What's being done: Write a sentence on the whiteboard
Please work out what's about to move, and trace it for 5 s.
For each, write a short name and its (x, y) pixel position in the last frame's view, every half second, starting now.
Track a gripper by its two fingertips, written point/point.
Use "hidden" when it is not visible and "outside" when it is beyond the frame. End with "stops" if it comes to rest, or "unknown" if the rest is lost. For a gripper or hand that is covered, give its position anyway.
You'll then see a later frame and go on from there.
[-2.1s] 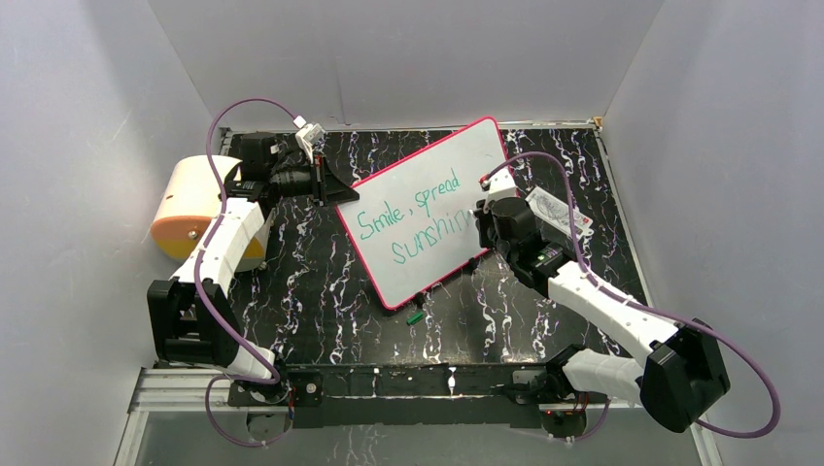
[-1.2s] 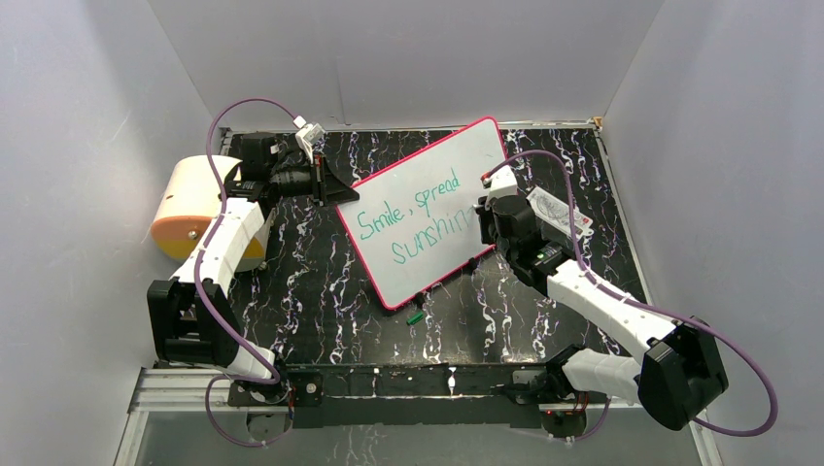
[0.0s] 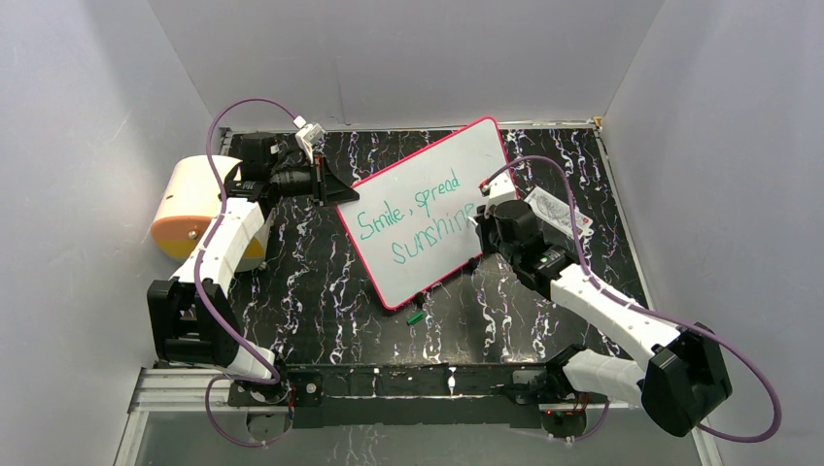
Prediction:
white marker pen: (476, 223) (480, 222) (485, 218) (487, 216) (487, 218) (493, 220) (503, 224) (514, 228) stops
robot's left gripper: (358, 196)/(359, 196) (358, 196)/(359, 196) (358, 196)/(359, 196) (358, 196)/(359, 196) (358, 196)/(359, 196) (358, 195)/(359, 196) (356, 190)/(358, 191) (339, 183)/(353, 187) (347, 204)/(367, 210) (380, 267)/(401, 274) (401, 305)/(416, 313)
robot's right gripper: (478, 228)/(481, 227) (483, 229)/(487, 228) (486, 222)/(489, 222) (490, 224)/(494, 223) (488, 224)/(491, 224) (497, 225)/(501, 224) (512, 228)/(516, 228) (516, 232)/(520, 232) stops

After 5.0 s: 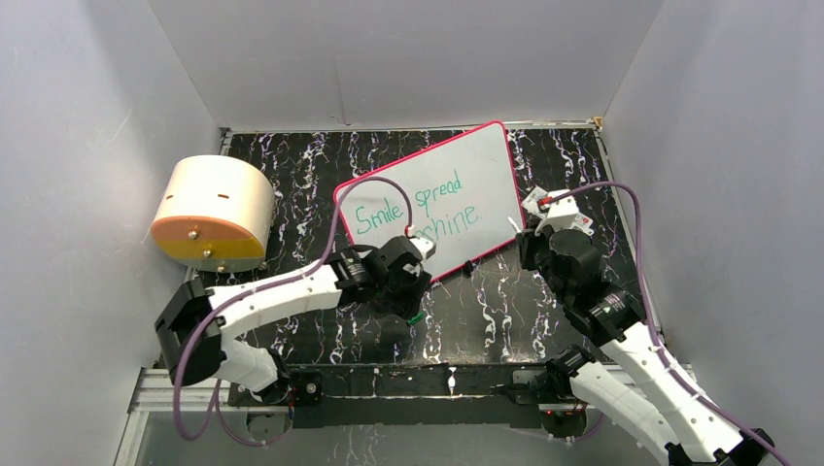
white marker pen: (519, 230) (519, 229) (519, 229) (520, 229) (520, 229) (520, 229) (519, 229) (507, 225) (482, 219) (463, 216) (455, 213)
green marker cap: (415, 318) hidden hidden hidden hidden hidden hidden hidden hidden (402, 184) (407, 176)
robot's left gripper: (401, 303)/(416, 311) (406, 312)/(418, 320) (408, 316)/(419, 323) (410, 318)/(419, 325) (410, 317)/(418, 323) (415, 317)/(418, 320) (418, 307)/(421, 310) (414, 275)/(418, 277) (409, 217)/(413, 217) (403, 188)/(407, 185) (410, 177)/(412, 174)
robot's right gripper: (519, 234)/(523, 233) (520, 233)/(524, 233) (521, 233)/(525, 233) (521, 233)/(525, 232) (521, 233)/(525, 232) (521, 233)/(525, 232) (520, 233)/(524, 233) (509, 231)/(512, 230) (485, 224)/(488, 222) (468, 218)/(471, 216) (461, 218)/(463, 215)

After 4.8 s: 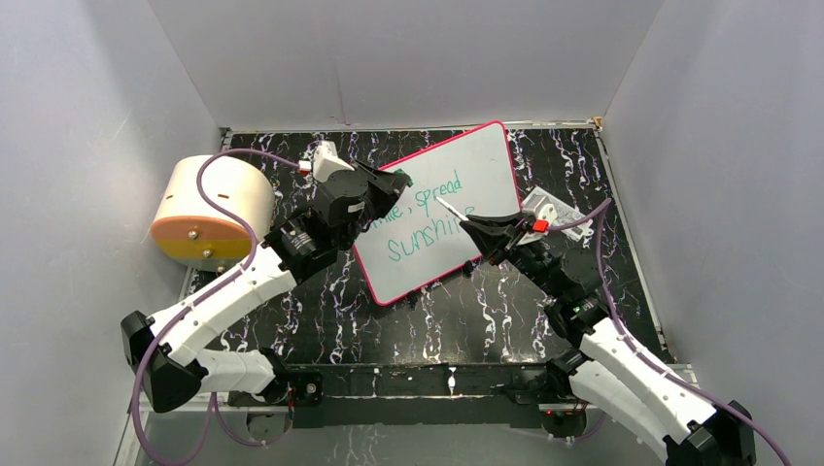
green marker cap: (400, 174) (416, 180) (420, 183) (422, 182) (426, 182) (429, 180) (432, 178) (437, 183) (438, 191) (433, 200) (433, 198)
robot's left gripper: (404, 178)/(407, 175) (418, 183)/(420, 180) (422, 184)/(424, 181) (424, 183)/(426, 180) (427, 184)/(429, 181) (432, 185)/(434, 182) (436, 184)/(438, 182) (433, 198)/(438, 194) (419, 194)/(429, 187) (427, 194)/(434, 188) (432, 189)/(433, 187)
robot's right gripper: (463, 218)/(465, 216) (458, 216)/(461, 213) (457, 215)/(459, 213) (458, 213)/(461, 211) (460, 211)/(462, 209) (459, 207)/(461, 205) (455, 201)/(458, 199) (455, 208)/(457, 206) (459, 210)/(462, 209) (454, 219)/(456, 217) (452, 217)/(454, 216)

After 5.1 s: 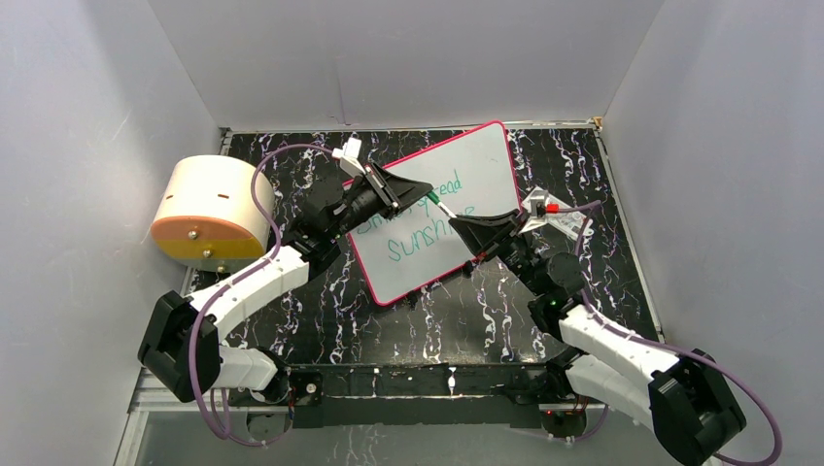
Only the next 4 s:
white marker pen: (448, 212) (444, 210) (458, 215) (473, 220) (482, 223) hidden hidden (533, 284) (533, 284)
green marker cap: (433, 197) (429, 194) (444, 199) (460, 204) (470, 207) hidden hidden hidden hidden
robot's left gripper: (432, 189)/(433, 187) (429, 188)/(430, 186) (430, 190)/(431, 189) (411, 211)/(421, 208) (336, 186)/(367, 178) (278, 204)/(317, 191) (246, 221)/(288, 206) (235, 237)/(277, 224) (231, 245)/(271, 235)
robot's right gripper: (452, 216)/(453, 215) (446, 213)/(447, 212) (448, 214)/(449, 213) (458, 221)/(460, 220) (508, 233)/(511, 234) (536, 257)/(539, 259) (533, 277)/(542, 286) (526, 253)/(557, 275) (549, 233)/(587, 246)

